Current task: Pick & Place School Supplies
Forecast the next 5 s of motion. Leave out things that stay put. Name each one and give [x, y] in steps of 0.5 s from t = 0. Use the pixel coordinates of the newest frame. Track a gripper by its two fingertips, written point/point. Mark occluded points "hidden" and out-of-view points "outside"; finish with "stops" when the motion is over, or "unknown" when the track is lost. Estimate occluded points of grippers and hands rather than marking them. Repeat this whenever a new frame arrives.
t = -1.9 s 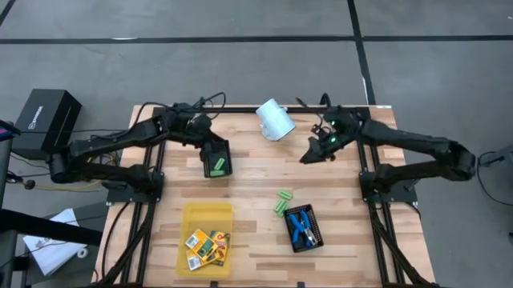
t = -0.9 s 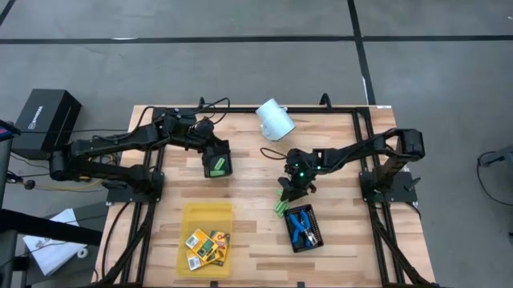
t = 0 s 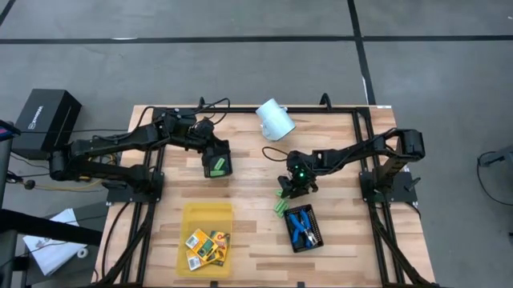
robot's left gripper: [229, 146]/[230, 151] [229, 146]/[230, 151] [228, 148]/[229, 153] [227, 152]/[229, 157] [229, 155]/[231, 159] [240, 166]/[241, 171] stops
robot's right gripper: [281, 198]/[289, 199] [281, 198]/[289, 199] [272, 200]/[279, 202] [272, 200]/[273, 200] [263, 191]/[269, 193] [273, 187]/[276, 187] [275, 189]/[275, 189] stops

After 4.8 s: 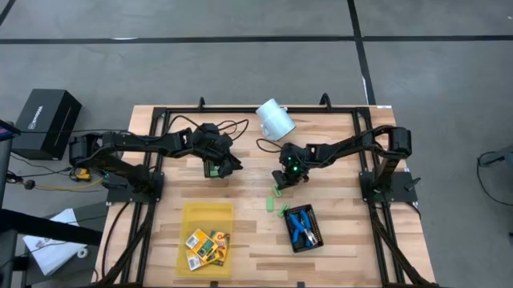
robot's left gripper: [241, 163]/[243, 168] [241, 163]/[243, 168] [241, 163]/[243, 167] [241, 163]/[243, 167] [247, 172]/[248, 177] [260, 173]/[261, 179] [247, 157]/[248, 163] [230, 131]/[231, 137] [226, 126]/[228, 132] stops
robot's right gripper: [278, 190]/[278, 190] [277, 189]/[277, 189] [281, 190]/[281, 190] [285, 185]/[285, 185] [291, 162]/[293, 162] [289, 168]/[293, 169] [280, 185]/[286, 183] [270, 193]/[278, 189] [273, 189]/[281, 186] stops

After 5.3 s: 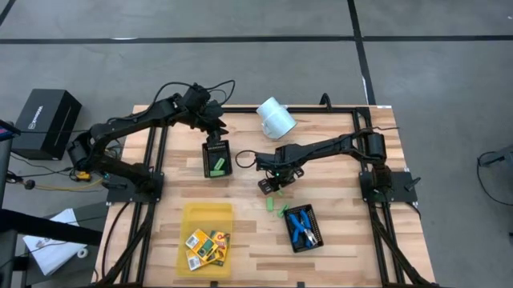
green battery: [278, 190] [277, 187] [249, 158] [223, 158] [214, 165] stops
robot's left gripper: [226, 126]/[228, 132] [226, 126]/[228, 132] [207, 105]/[211, 110] [195, 97]/[199, 100] [196, 97]/[200, 100] [209, 107]/[212, 109] [241, 135]/[242, 140] [275, 171]/[275, 176] [277, 193]/[278, 194] [267, 204]/[267, 204] [268, 203]/[268, 203]
robot's right gripper: [275, 191]/[281, 188] [273, 186]/[274, 186] [246, 158]/[247, 158] [222, 151]/[223, 151] [212, 158]/[216, 157] [211, 146]/[218, 143] [263, 144]/[265, 140] [302, 129]/[302, 129] [328, 132]/[328, 132] stops

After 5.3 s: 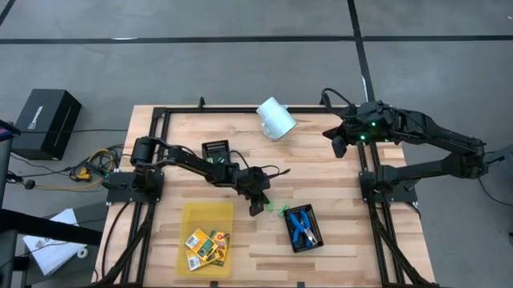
robot's left gripper: [269, 202]/[269, 202] [270, 201]/[270, 202] [269, 203]/[269, 203] [266, 205]/[266, 205] [259, 207]/[259, 208] [268, 193]/[268, 193] [270, 196]/[270, 196] [275, 197]/[275, 197] [276, 201]/[276, 201] stops

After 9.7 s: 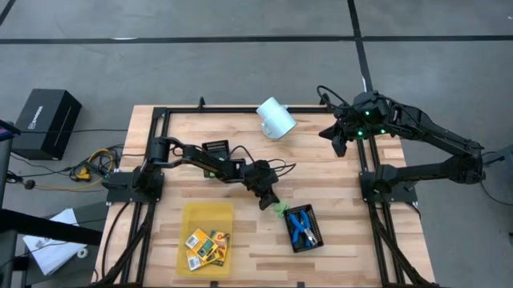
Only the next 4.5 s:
black mesh basket: [304, 228] [304, 228] [304, 228] [304, 228] [304, 228] [304, 228] [304, 228] [303, 229] [304, 228] [317, 219]
blue-handled pliers: [302, 228] [302, 228] [302, 228] [302, 228] [302, 228] [302, 228] [302, 228] [302, 228] [305, 226] [320, 217]
robot's left gripper: [277, 204]/[277, 204] [272, 205]/[272, 205] [273, 206]/[273, 206] [272, 205]/[272, 205] [266, 205]/[266, 205] [265, 196]/[265, 196] [272, 159]/[272, 160] [256, 143]/[259, 148] [250, 149]/[253, 155] [250, 148]/[252, 153]
robot's right gripper: [319, 135]/[319, 135] [319, 135]/[319, 135] [319, 135]/[319, 135] [318, 136]/[318, 136] [318, 136]/[318, 136] [322, 136]/[322, 136] [325, 179]/[325, 178] [311, 209]/[315, 206] [306, 218]/[309, 216] [315, 207]/[315, 207]

